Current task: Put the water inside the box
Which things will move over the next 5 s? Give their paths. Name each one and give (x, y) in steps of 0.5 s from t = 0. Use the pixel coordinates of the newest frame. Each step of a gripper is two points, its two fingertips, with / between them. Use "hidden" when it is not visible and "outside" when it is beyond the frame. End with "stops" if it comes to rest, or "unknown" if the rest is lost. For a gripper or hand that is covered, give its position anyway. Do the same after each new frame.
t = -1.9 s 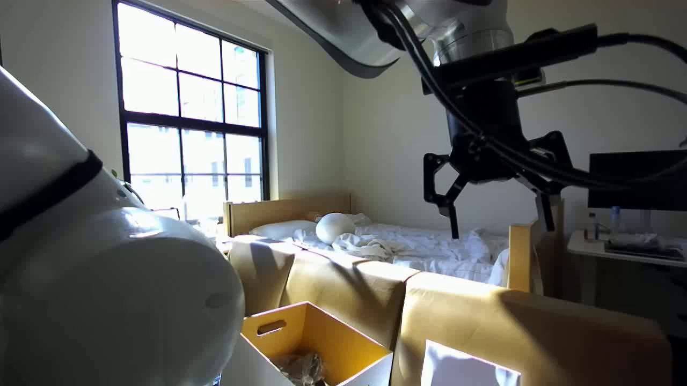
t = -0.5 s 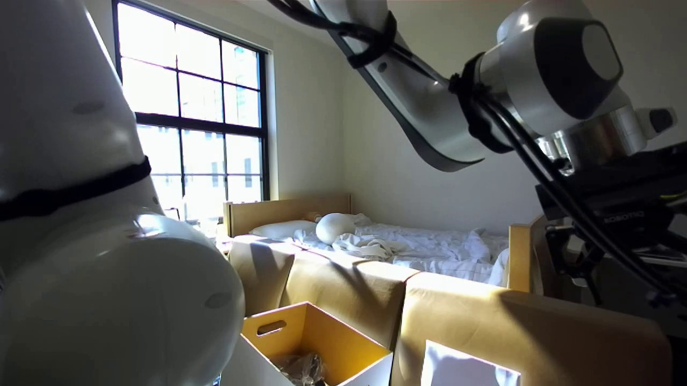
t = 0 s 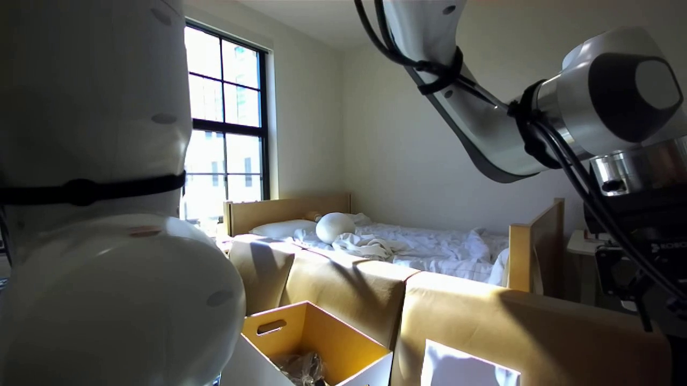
gripper: outside/(655, 330) outside/(653, 318) outside outside outside outside outside outside outside outside outside

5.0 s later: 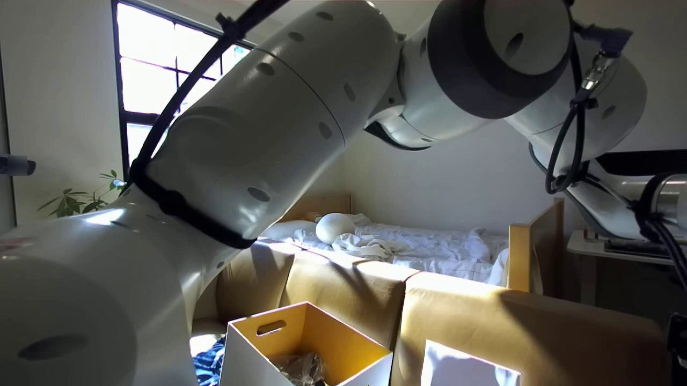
clear water bottle with blue cap: hidden hidden hidden hidden (595, 263) (473, 265) (352, 267) (331, 298) (344, 326) (347, 370) (356, 377)
gripper: outside outside outside outside (608, 230)/(587, 230) (457, 220)/(444, 218) (363, 241)/(352, 237) (344, 273)/(333, 272) (349, 302)/(338, 305) (350, 352)/(339, 356) (359, 371)/(348, 374)

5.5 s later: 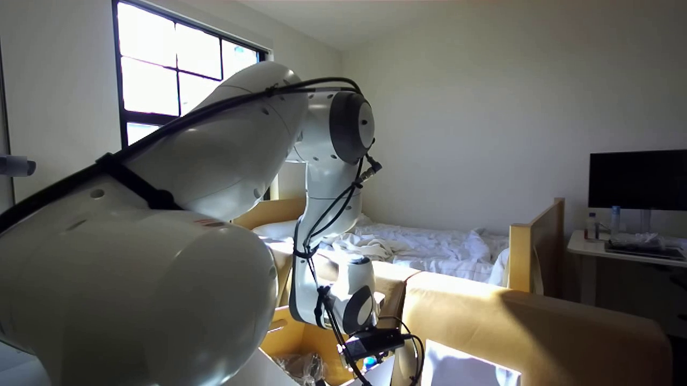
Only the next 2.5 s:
gripper: (376, 369)/(355, 375) (395, 336)/(367, 345) (453, 319)/(423, 328) (547, 354)/(497, 356) (624, 325)/(543, 324) outside/(611, 278)

